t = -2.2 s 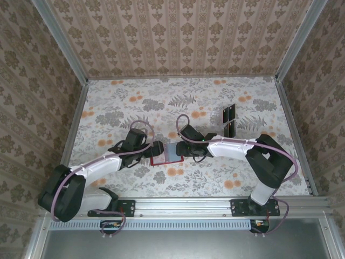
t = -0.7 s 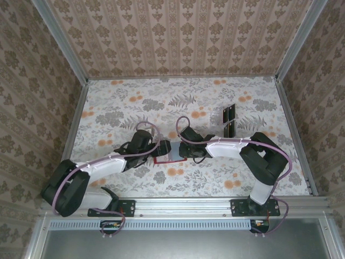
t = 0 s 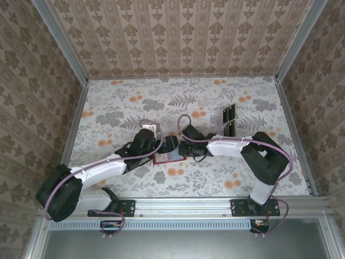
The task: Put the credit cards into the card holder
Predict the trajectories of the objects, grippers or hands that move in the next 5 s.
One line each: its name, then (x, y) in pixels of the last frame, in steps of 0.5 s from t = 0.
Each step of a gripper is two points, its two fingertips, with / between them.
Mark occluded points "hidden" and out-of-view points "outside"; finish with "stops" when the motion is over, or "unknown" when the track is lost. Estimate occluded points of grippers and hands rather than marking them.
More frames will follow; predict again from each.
robot's left gripper: (161, 142)/(176, 139) (148, 148)/(163, 144) (149, 152)/(165, 148) (150, 151)/(165, 148) (165, 144)/(180, 143) (176, 146)/(190, 145) (177, 146)/(191, 145) (156, 141)/(172, 139) (143, 150)/(162, 151) (145, 156)/(163, 159) (147, 154)/(165, 158)
robot's right gripper: (182, 150)/(187, 151) (182, 151)/(186, 152) (180, 152)/(184, 153) (180, 153)/(183, 153) (179, 152)/(181, 152) (182, 152)/(189, 153) (187, 153)/(194, 154) (185, 147)/(193, 149) (181, 145)/(190, 147) stops

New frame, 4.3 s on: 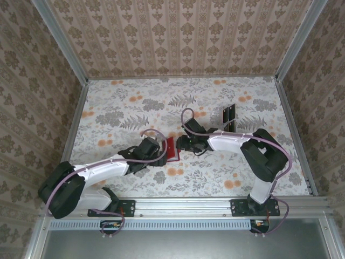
robot's left gripper: (144, 154)/(163, 156) (146, 155)/(164, 159) (148, 154)/(166, 158) (145, 150)/(164, 153) (151, 148)/(169, 151) (152, 148)/(170, 152) (152, 148)/(170, 152) (153, 149)/(171, 152) (153, 149)/(171, 152) (149, 149)/(167, 153) (149, 149)/(167, 153)
robot's right gripper: (179, 145)/(188, 147) (178, 146)/(187, 147) (187, 146)/(195, 147) (184, 140)/(193, 141) (180, 141)/(188, 142) (180, 141)/(188, 142) (192, 143)/(200, 144) (183, 139)/(191, 141) (175, 137)/(182, 139) (178, 148)/(183, 150) (179, 154)/(180, 154)

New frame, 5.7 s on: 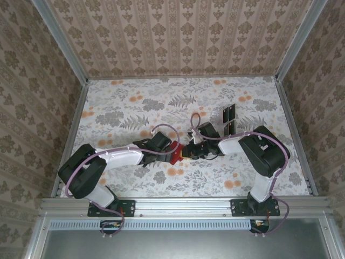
red card holder: (175, 153) (176, 153) (176, 153) (176, 153) (175, 153) (182, 158) (182, 158) (181, 158) stops
robot's left gripper: (149, 150)/(167, 153) (149, 150)/(167, 153) (149, 150)/(168, 153) (151, 149)/(169, 153) (152, 150)/(169, 153) (158, 157)/(177, 159) (152, 155)/(171, 156) (141, 148)/(160, 147) (138, 151)/(158, 151) (138, 152)/(157, 152) (142, 149)/(161, 150)
robot's right gripper: (181, 155)/(182, 156) (181, 158)/(182, 158) (182, 156)/(183, 156) (184, 158)/(184, 158) (180, 152)/(181, 152) (177, 144)/(177, 144) (186, 143)/(193, 144) (189, 158)/(196, 160) (180, 150)/(187, 152) (181, 145)/(189, 147) (188, 151)/(197, 151)

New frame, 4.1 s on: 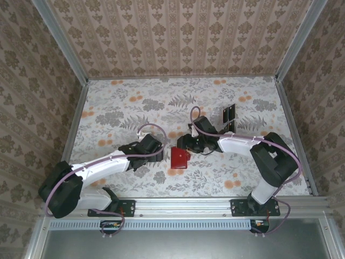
robot's left gripper: (138, 151)/(157, 151) (139, 152)/(158, 153) (142, 149)/(161, 150) (142, 149)/(161, 150) (142, 150)/(161, 151) (143, 149)/(162, 151) (143, 149)/(162, 151) (143, 149)/(162, 151) (143, 149)/(162, 151) (145, 149)/(164, 150) (156, 143)/(174, 145)
robot's right gripper: (177, 146)/(184, 148) (183, 145)/(192, 146) (189, 153)/(199, 152) (185, 152)/(195, 151) (179, 149)/(188, 149) (181, 150)/(184, 150) (181, 155)/(186, 155) (173, 157)/(182, 156) (182, 151)/(193, 148) (189, 147)/(200, 145) (185, 142)/(195, 142)

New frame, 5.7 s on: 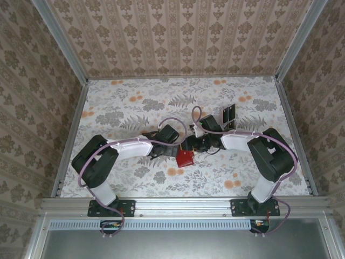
red card holder: (184, 156) (182, 158) (181, 160) (181, 162) (181, 164) (182, 164) (184, 164) stops
robot's left gripper: (155, 146)/(173, 149) (156, 146)/(174, 149) (156, 145)/(174, 148) (156, 146)/(174, 149) (153, 149)/(172, 152) (155, 156)/(174, 161) (159, 161)/(177, 165) (160, 161)/(179, 165) (161, 161)/(179, 165) (150, 145)/(169, 144) (141, 141)/(160, 139)
robot's right gripper: (181, 148)/(187, 149) (185, 157)/(188, 157) (188, 164)/(190, 164) (190, 165)/(190, 165) (189, 163)/(189, 164) (188, 162)/(188, 162) (186, 159)/(186, 159) (186, 158)/(190, 158) (189, 148)/(197, 148) (192, 156)/(202, 155) (187, 158)/(196, 156)

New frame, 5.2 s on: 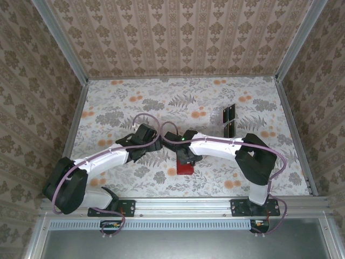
robot's left gripper: (139, 143)/(157, 141) (138, 143)/(157, 140) (138, 144)/(157, 141) (139, 144)/(158, 141) (142, 146)/(160, 143) (143, 147)/(161, 145) (143, 147)/(161, 145) (143, 147)/(161, 145) (142, 147)/(160, 145) (136, 135)/(155, 132) (102, 122)/(123, 118)
robot's right gripper: (186, 159)/(195, 157) (187, 160)/(193, 158) (190, 159)/(190, 159) (190, 157)/(190, 157) (185, 159)/(185, 159) (184, 160)/(185, 160) (184, 160)/(184, 160) (185, 160)/(185, 160) (182, 158)/(185, 159) (166, 135)/(181, 136) (219, 102)/(237, 108)

